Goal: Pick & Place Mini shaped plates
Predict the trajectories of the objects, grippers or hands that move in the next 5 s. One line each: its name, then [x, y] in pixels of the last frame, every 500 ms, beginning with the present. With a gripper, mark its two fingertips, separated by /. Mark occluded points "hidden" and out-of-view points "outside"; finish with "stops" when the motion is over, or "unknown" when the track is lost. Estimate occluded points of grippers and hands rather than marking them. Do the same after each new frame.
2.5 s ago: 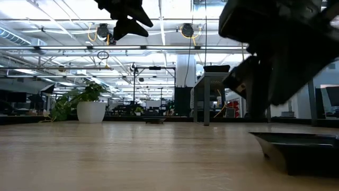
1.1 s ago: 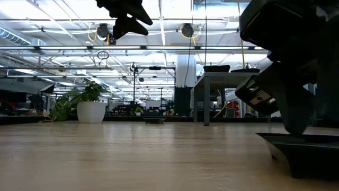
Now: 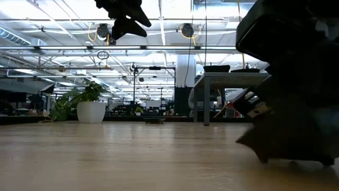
black rectangular mini plate: [294, 142] [302, 143] [227, 76] [215, 59] [234, 58] [249, 58] [258, 59] [268, 60] [268, 67] [265, 70] [265, 70]
robot's left gripper: [147, 36]/[150, 27] [147, 36]/[150, 27] [147, 36]/[149, 28] [147, 36]/[150, 27] [149, 37]/[154, 29] [159, 23]/[163, 14] [159, 23]/[163, 14] [157, 26]/[162, 18] stops
robot's right gripper: [292, 141]/[287, 143] [293, 107]/[293, 107] [230, 65]/[230, 65] [223, 58]/[223, 58] [245, 52]/[245, 52] [259, 55]/[259, 55] [261, 57]/[261, 57] [277, 52]/[277, 52] [274, 62]/[274, 62] [269, 62]/[269, 62] [269, 63]/[270, 63]

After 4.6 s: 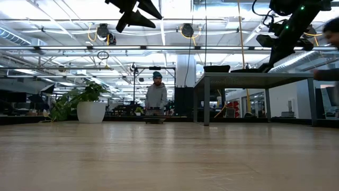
robot's left gripper: [156, 26]/[161, 18] [156, 26]/[161, 18] [156, 26]/[161, 18] [125, 56]/[131, 48] [47, 64]/[62, 59] outside outside outside outside [2, 114]/[2, 114] [128, 74]/[129, 74]
robot's right gripper: [270, 63]/[270, 63] [268, 62]/[270, 62] [254, 44]/[260, 46] [236, 29]/[239, 32] [233, 35]/[236, 37] [229, 31]/[232, 33] stops

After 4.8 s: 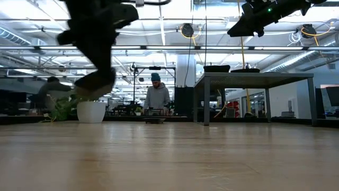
black oval mini plate: [95, 86] [160, 76] [192, 80] [189, 105] [189, 116] [190, 122] [191, 123] [193, 122] [178, 122] [180, 112] [185, 71]
robot's left gripper: [104, 78]/[104, 78] [162, 71]/[162, 71] [198, 69]/[199, 69] [196, 95]/[197, 95] [196, 101]/[198, 101] [175, 72]/[179, 71] [148, 32]/[152, 29] [135, 35]/[138, 33] [133, 38]/[135, 37] [131, 41]/[133, 40] [131, 42]/[133, 42]
robot's right gripper: [228, 33]/[231, 35] [228, 33]/[231, 35] [227, 31]/[229, 33] [227, 33]/[229, 35] [226, 31]/[227, 35] [215, 42]/[215, 46] [226, 80]/[219, 80] [219, 120]/[209, 113] [201, 127]/[194, 119] [200, 124]/[199, 123] [201, 78]/[201, 78]

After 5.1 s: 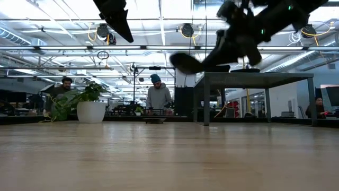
black oval mini plate: [186, 63] [215, 58] [243, 53] [245, 59] [246, 66] [247, 68] stops
robot's left gripper: [131, 42]/[133, 42] [135, 42]/[138, 41] [143, 36]/[148, 35] [147, 32]/[153, 29] [149, 30]/[155, 27] [148, 31]/[155, 26] [148, 31]/[155, 26] [148, 32]/[154, 28] [147, 33]/[153, 30] stops
robot's right gripper: [202, 64]/[202, 64] [235, 30]/[235, 30] [253, 53]/[253, 53] [256, 52]/[256, 52] [262, 65]/[262, 65] [259, 63]/[259, 62] [260, 60]/[258, 58] [251, 34]/[250, 33] [237, 47]/[239, 49] [231, 57]/[238, 64] [237, 54]/[244, 56]

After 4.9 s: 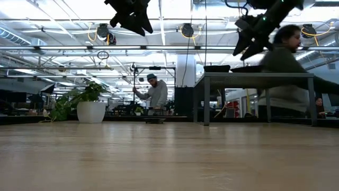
black oval mini plate: [247, 68] [247, 68] [247, 68] [246, 67] [246, 67] [246, 67] [246, 67] [246, 67] [245, 61] [245, 54] [244, 60]
robot's right gripper: [234, 55]/[241, 59] [243, 67]/[251, 68] [233, 65]/[240, 66] [232, 62]/[239, 63] [232, 62]/[241, 65] [232, 61]/[238, 63] [236, 64]/[241, 64] [237, 66]/[240, 66] [240, 60]/[240, 60] [255, 48]/[255, 48] [255, 60]/[255, 60]

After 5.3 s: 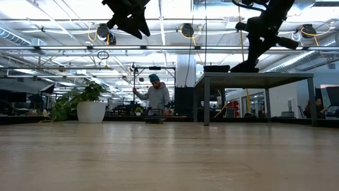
black square mini plate: [154, 121] [154, 121] [154, 121] [154, 121] [154, 121] [154, 121] [154, 121] [158, 115] [164, 106] [195, 82] [220, 79]
robot's left gripper: [143, 38]/[149, 35] [142, 38]/[149, 35] [143, 38]/[149, 35] [150, 47]/[156, 43] [158, 83]/[159, 85] [155, 113]/[155, 118] [156, 117]/[157, 120] [155, 120]/[155, 121] [163, 112]/[163, 112] [204, 59]/[204, 59] [223, 84]/[223, 84]
robot's right gripper: [251, 61]/[249, 60] [254, 58]/[249, 55] [253, 48]/[249, 45] [223, 21]/[223, 22] [222, 21]/[223, 22] [223, 23]/[223, 24] [223, 23]/[224, 24] [223, 28]/[224, 29] [225, 39]/[225, 40] [221, 32]/[221, 33] [221, 9]/[220, 16]

